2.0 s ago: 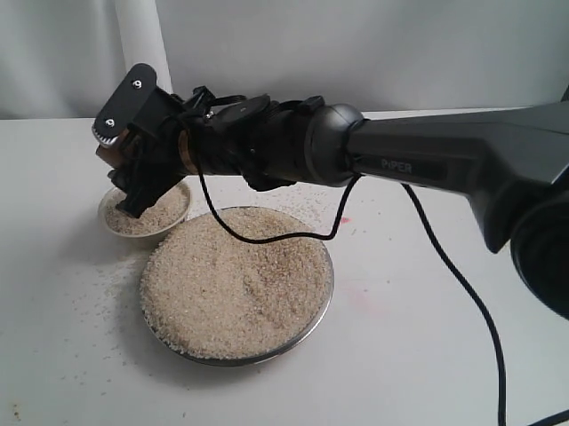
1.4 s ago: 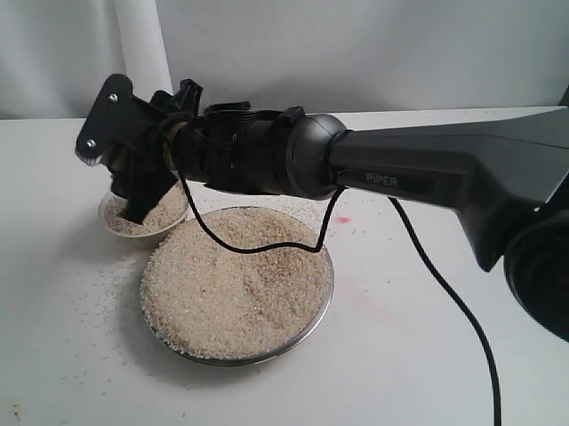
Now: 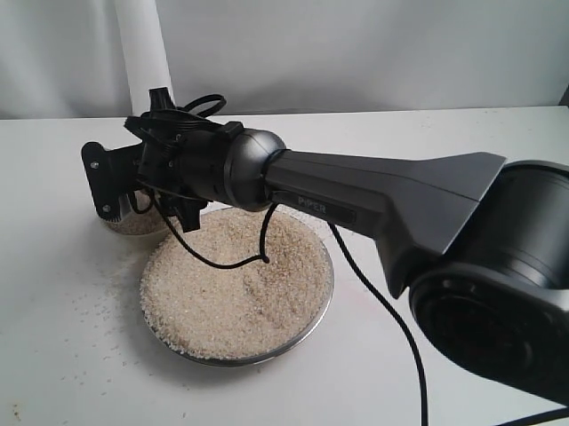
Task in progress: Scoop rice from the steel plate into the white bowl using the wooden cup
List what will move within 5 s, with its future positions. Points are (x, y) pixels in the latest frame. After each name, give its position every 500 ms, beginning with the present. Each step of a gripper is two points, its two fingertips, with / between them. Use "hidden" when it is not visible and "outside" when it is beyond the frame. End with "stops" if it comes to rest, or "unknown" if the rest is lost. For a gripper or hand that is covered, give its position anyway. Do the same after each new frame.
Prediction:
brown wooden cup: hidden hidden hidden hidden (132, 159) hidden hidden hidden (172, 69) (286, 57) (422, 109)
robot's right gripper: (177, 186)/(164, 132) (172, 181)/(155, 126) (173, 170)/(150, 117) (189, 169)/(160, 120) (169, 166)/(137, 116) (165, 163)/(129, 115) (177, 148)/(135, 106) (158, 149)/(149, 89) (184, 105)/(209, 32) (267, 96)/(327, 24) (377, 143)/(445, 95)

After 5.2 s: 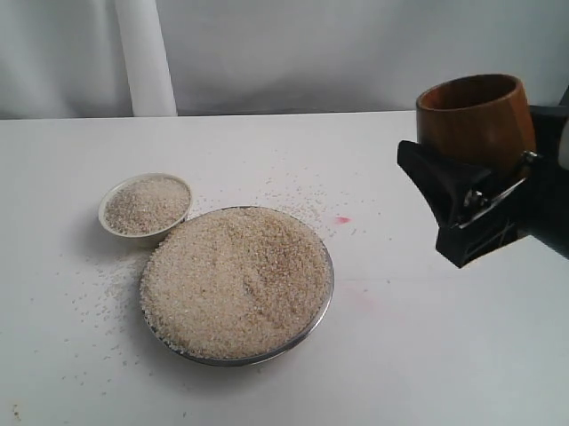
brown wooden cup: (476, 130) (429, 192) (401, 248) (386, 246) (386, 234) (384, 235) (382, 239) (387, 242) (392, 246) stops
robot's right gripper: (409, 147)/(479, 108) (374, 205)/(431, 172) (365, 264)/(411, 230) (355, 263)/(394, 231) (353, 251)/(393, 219) (355, 253)/(395, 222) (350, 254)/(389, 224) (347, 259)/(393, 226) (360, 238)/(414, 204) (404, 146)/(474, 110) (562, 68)/outside

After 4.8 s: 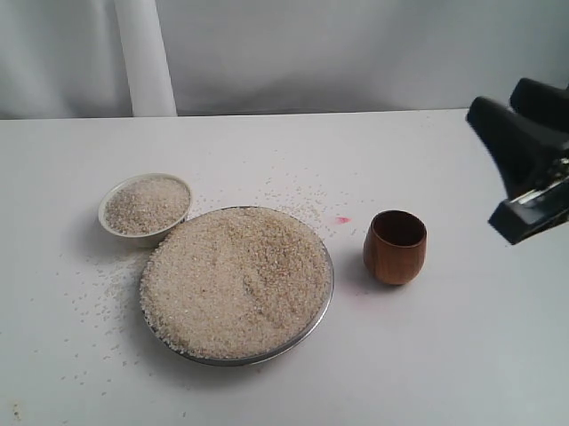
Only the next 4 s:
robot's right gripper: (489, 95)/(530, 78) outside outside outside outside outside outside stops

